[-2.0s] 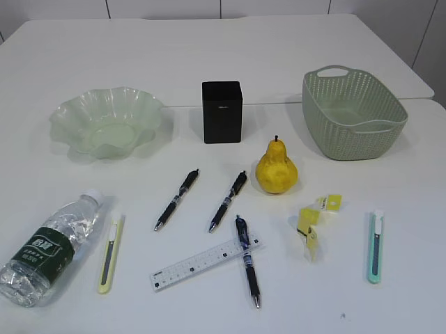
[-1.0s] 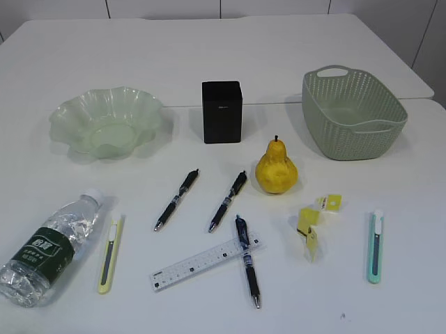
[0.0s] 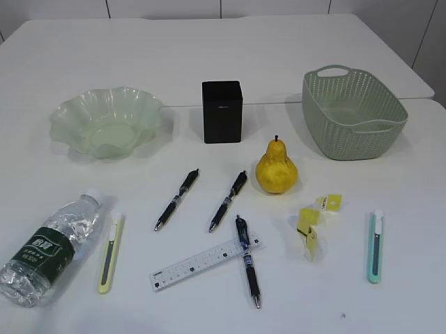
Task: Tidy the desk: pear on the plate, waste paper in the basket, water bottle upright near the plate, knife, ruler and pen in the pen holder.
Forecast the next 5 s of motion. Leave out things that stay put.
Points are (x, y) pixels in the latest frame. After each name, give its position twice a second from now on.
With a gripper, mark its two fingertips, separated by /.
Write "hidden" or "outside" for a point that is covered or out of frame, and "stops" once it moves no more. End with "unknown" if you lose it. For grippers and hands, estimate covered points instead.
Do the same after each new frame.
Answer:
robot's left gripper: outside outside outside outside outside (17, 76)/(60, 80) (141, 59)/(178, 64) (232, 84)/(266, 87) (261, 120)/(293, 125) (267, 124)/(298, 128) (265, 142)/(295, 148)

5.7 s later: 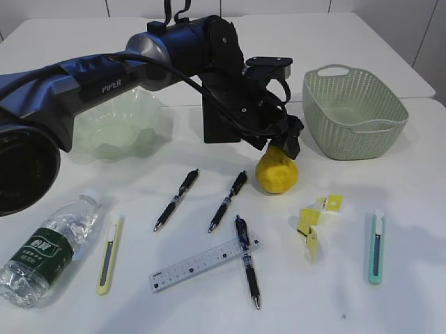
yellow pear: (277, 169) (277, 169) (277, 170) (276, 169) (275, 171) (273, 177) (266, 181) (256, 172) (248, 155) (215, 118) (170, 98)
robot's left gripper: (265, 142)/(292, 148) (263, 152)/(288, 158) (266, 149)/(287, 154) (268, 148)/(286, 153) (270, 149)/(283, 153) (265, 159)/(278, 162) (257, 164)/(270, 168) (251, 152)/(263, 156) (244, 133)/(258, 138) (207, 94)/(221, 97) (163, 78)/(177, 81)

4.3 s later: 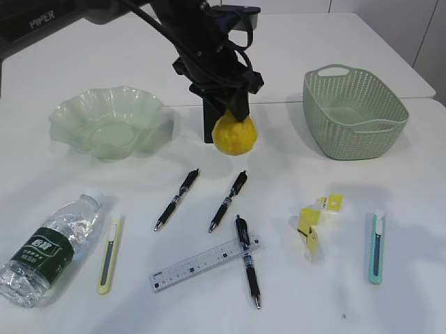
yellow pear: (234, 129) (190, 103) (146, 93) (110, 80) (115, 102) (114, 110) (107, 115) (109, 122) stops
robot's left gripper: (227, 108)/(241, 112) (183, 82)/(197, 85) (137, 73)/(151, 76) (94, 58)/(108, 60) (105, 91)/(119, 92) (100, 94)/(114, 95) (96, 98)/(109, 99) (99, 108)/(112, 108) (98, 108)/(121, 108) (90, 96)/(115, 97) (50, 59)/(78, 59)

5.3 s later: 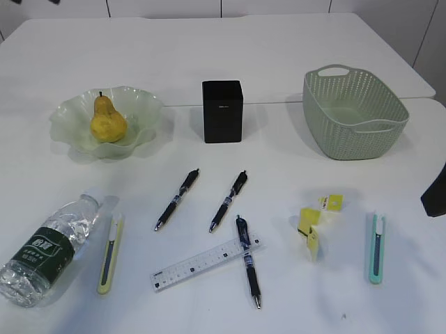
robot's right gripper: (431, 210)/outside (385, 217)/(424, 225) (327, 192)/(364, 191) (309, 173)/(341, 163) (310, 195)/(332, 177) (306, 209)/(323, 188) (308, 210)/(325, 189) (310, 200)/(325, 182) (310, 200)/(325, 182) (312, 201)/(325, 182) (314, 208)/(327, 189)

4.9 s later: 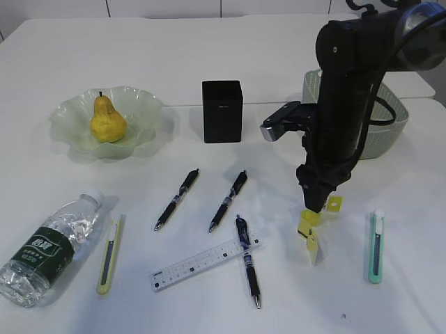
crumpled yellow paper strip: (316, 223) (316, 223) (316, 223) (316, 224) (305, 219) (298, 216) (298, 216) (297, 216) (290, 203) (275, 166) (274, 112)
robot's right gripper: (313, 207)/(327, 188) (314, 208)/(327, 189) (312, 208)/(326, 189) (313, 208)/(327, 189) (316, 214)/(328, 195) (310, 216)/(323, 197) (309, 225)/(321, 207) (311, 222)/(319, 212) (313, 223)/(314, 222) (293, 174)/(294, 173) (287, 125)/(288, 125)

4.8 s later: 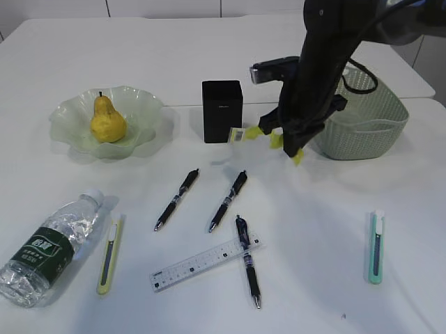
crumpled yellow paper strip: (268, 139) (286, 74) (361, 61) (355, 81) hidden hidden hidden hidden hidden hidden hidden
robot's left gripper: outside outside outside outside outside outside outside outside outside outside/(8, 16) (44, 97)/(84, 104)
robot's right gripper: (289, 155)/(290, 155) (310, 87)/(310, 87) (377, 78)/(378, 78) (371, 99)/(372, 99) (363, 93)/(378, 91) (359, 88)/(376, 86) (386, 23)/(405, 22) (420, 62)/(441, 59) outside outside outside

